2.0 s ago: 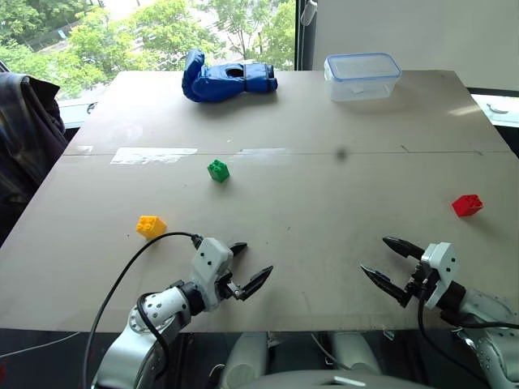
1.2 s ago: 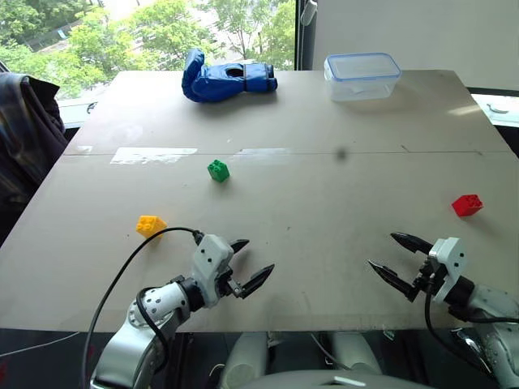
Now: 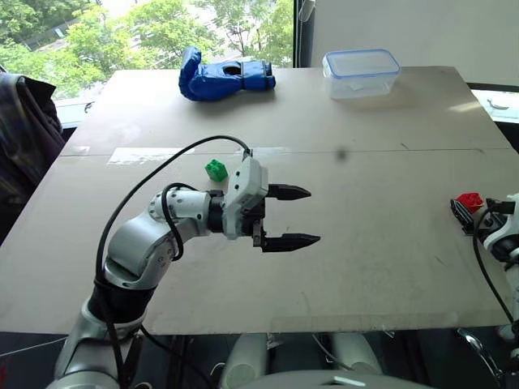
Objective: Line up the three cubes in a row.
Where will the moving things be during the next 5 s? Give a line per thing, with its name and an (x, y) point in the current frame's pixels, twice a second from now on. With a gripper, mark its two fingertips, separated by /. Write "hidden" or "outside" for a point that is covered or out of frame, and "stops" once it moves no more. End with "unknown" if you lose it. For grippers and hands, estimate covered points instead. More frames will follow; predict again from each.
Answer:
red toy block: (468, 203) (439, 202) (394, 207) (368, 222) (362, 227) (362, 231) stops
left gripper: (311, 194)/(320, 237) (304, 201)/(313, 244) (298, 211)/(302, 256) (289, 219)/(292, 265) (283, 218)/(288, 262) (281, 216)/(286, 259) stops
right gripper: (487, 199)/(451, 199) (445, 191)/(427, 198) (394, 196)/(384, 210) (360, 211)/(361, 231) (351, 213)/(354, 237) (349, 212)/(353, 241) (347, 211)/(352, 246) (352, 212)/(355, 246) (356, 211)/(360, 245) (358, 211)/(362, 245) (359, 211)/(364, 245)

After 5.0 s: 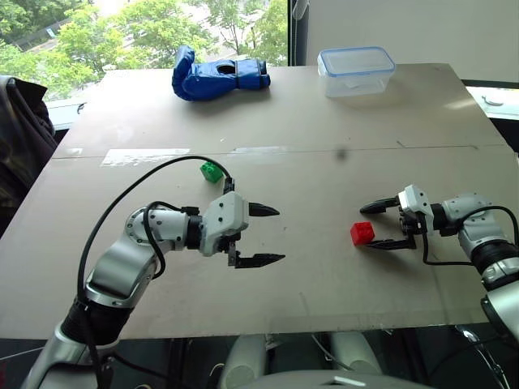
green toy block: (211, 171) (211, 171) (220, 169) (225, 168) hidden hidden hidden hidden (285, 204) (302, 220) (316, 230)
yellow toy block: hidden hidden (152, 224) (157, 222) (154, 223) (153, 223) (150, 223) (145, 220) (140, 218) stops
left gripper: (280, 213)/(285, 255) (267, 211)/(278, 252) (193, 177)/(230, 181) (200, 168)/(238, 171) (213, 164)/(250, 164) (209, 168)/(243, 161) (217, 175)/(248, 170) (245, 186)/(267, 190) (274, 197)/(286, 210) (298, 214)/(306, 231) (313, 223)/(320, 241)
right gripper: (359, 211)/(364, 245) (374, 207)/(380, 244) (354, 165)/(341, 201) (347, 165)/(325, 196) (355, 167)/(332, 197) (356, 168)/(333, 198) (359, 171)/(337, 201) (368, 176)/(349, 208) (376, 181)/(360, 215) (392, 198)/(379, 234) (399, 212)/(386, 249)

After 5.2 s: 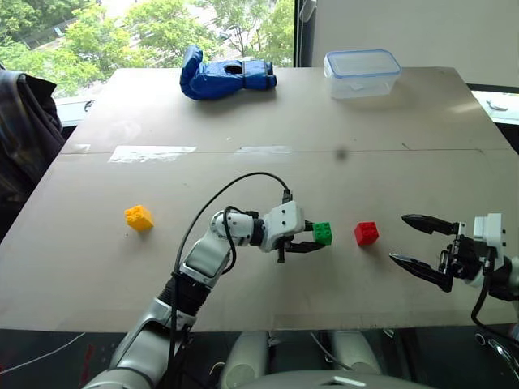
green toy block: (322, 233) (325, 238) (330, 237) (333, 236) stops
yellow toy block: (139, 218) (139, 218) (140, 217) (141, 217) hidden hidden hidden (146, 214) (148, 213) (203, 215) (288, 229)
left gripper: (319, 227)/(326, 246) (323, 228)/(329, 251) (327, 224)/(332, 254) (330, 220)/(335, 255) (256, 182)/(280, 206) (183, 144)/(224, 157) (122, 207)/(171, 203) (125, 223)/(169, 220) (136, 212)/(169, 210) (194, 213)/(212, 219) (283, 223)/(292, 241)
right gripper: (401, 217)/(388, 254) (399, 214)/(386, 251) (397, 212)/(384, 248) (396, 211)/(382, 247) (380, 196)/(369, 237) (363, 182)/(356, 227) (342, 172)/(334, 214) (338, 170)/(329, 210) (341, 170)/(332, 210) (354, 173)/(344, 213) (379, 194)/(371, 233)

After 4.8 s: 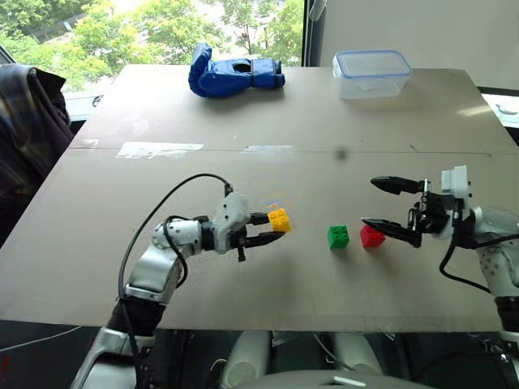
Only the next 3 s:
yellow toy block: (280, 221) (301, 241) (297, 239) (294, 237) (293, 237) (295, 236) (297, 237)
left gripper: (274, 216)/(285, 233) (298, 233)/(301, 254) (294, 232)/(298, 251) (291, 230)/(295, 248) (289, 229)/(294, 247) (291, 224)/(293, 255) (275, 218)/(278, 254)
right gripper: (371, 181)/(361, 219) (392, 213)/(385, 255) (388, 208)/(381, 250) (384, 203)/(376, 245) (383, 201)/(375, 243) (383, 203)/(375, 245) (387, 207)/(379, 249)

